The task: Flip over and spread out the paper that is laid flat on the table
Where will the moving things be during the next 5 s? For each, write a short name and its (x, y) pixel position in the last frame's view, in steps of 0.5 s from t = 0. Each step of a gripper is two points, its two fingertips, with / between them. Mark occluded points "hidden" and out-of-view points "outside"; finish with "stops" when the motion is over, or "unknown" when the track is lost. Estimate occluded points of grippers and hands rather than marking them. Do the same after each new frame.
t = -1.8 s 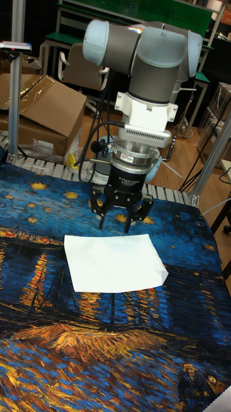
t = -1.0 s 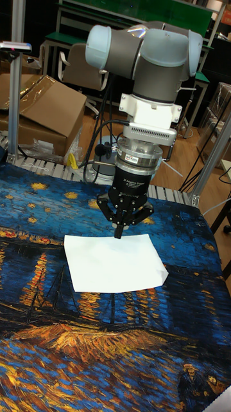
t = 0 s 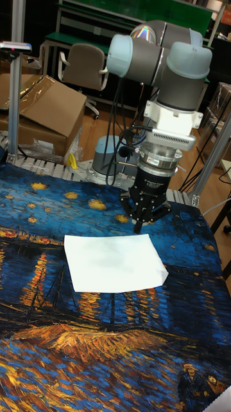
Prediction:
black two-finger gripper: (135, 232)/(138, 233) (135, 233)/(138, 234) (134, 235)/(137, 236) (133, 236)/(136, 237) (134, 235)/(137, 235) (145, 237)/(148, 238) (159, 244)/(162, 245) (162, 251)/(164, 252) (161, 250)/(163, 251) (162, 254)/(164, 255) (163, 261)/(166, 262)

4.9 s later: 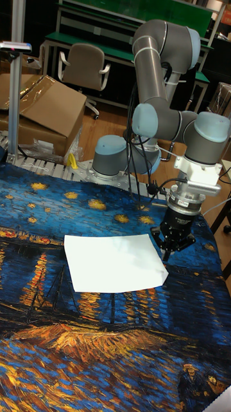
white paper sheet: (114, 264) (114, 264) (114, 264) (114, 264) (114, 264) (114, 264) (113, 263) (111, 263) (108, 261) (106, 259) (104, 256)
black two-finger gripper: (164, 261)/(166, 261) (162, 265)/(168, 266) (160, 269)/(170, 271) (160, 272)/(171, 274) (160, 274)/(169, 276) (161, 276)/(168, 277) (162, 276)/(166, 277) (162, 275)/(164, 276) (160, 263)/(163, 264) (158, 248)/(160, 249) (156, 235)/(159, 236)

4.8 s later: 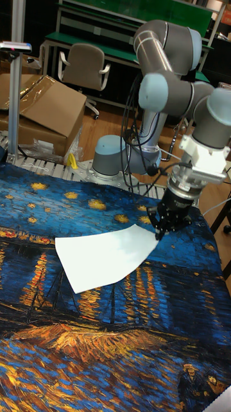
white paper sheet: (104, 257) (104, 253) (104, 249) (109, 249) (115, 251) (124, 250) (135, 248) (145, 246) (152, 239) (158, 232) (163, 227)
black two-finger gripper: (157, 239)/(159, 240) (155, 229)/(158, 230) (154, 219)/(157, 220) (158, 216)/(161, 217) (163, 215)/(166, 216) (169, 209)/(172, 210) (176, 202)/(179, 203) (181, 195)/(185, 196) (181, 188)/(184, 189) (180, 182)/(183, 183) (181, 176)/(185, 177)

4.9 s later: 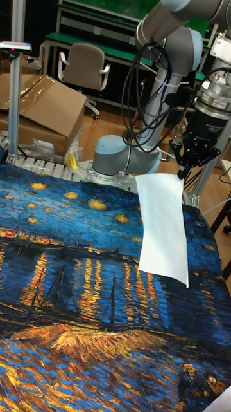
white paper sheet: (162, 227) (167, 225) (179, 219) (193, 212) (207, 205) (197, 213) (180, 224) (170, 230) (165, 232) (159, 234) (159, 237)
black two-finger gripper: (180, 178)/(183, 179) (188, 169)/(192, 170) outside outside outside outside (161, 186)/(164, 186) (157, 187)/(160, 188) (150, 190)/(153, 191) (143, 193)/(145, 194) (141, 200)/(144, 200)

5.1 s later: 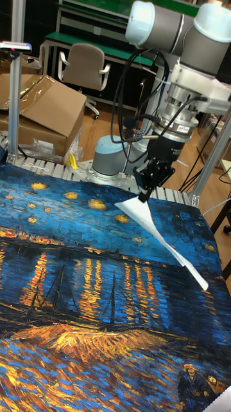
white paper sheet: (159, 238) (156, 241) (156, 246) (157, 251) (155, 256) (147, 264) (140, 270) stops
black two-finger gripper: (141, 201)/(144, 201) (138, 205)/(141, 206) (137, 210)/(140, 211) (137, 216)/(139, 216) (137, 219)/(140, 219) (138, 217)/(141, 217) (138, 211)/(141, 212) (138, 192)/(141, 192) (136, 178)/(140, 179) (134, 174)/(137, 174) (132, 170)/(135, 171)

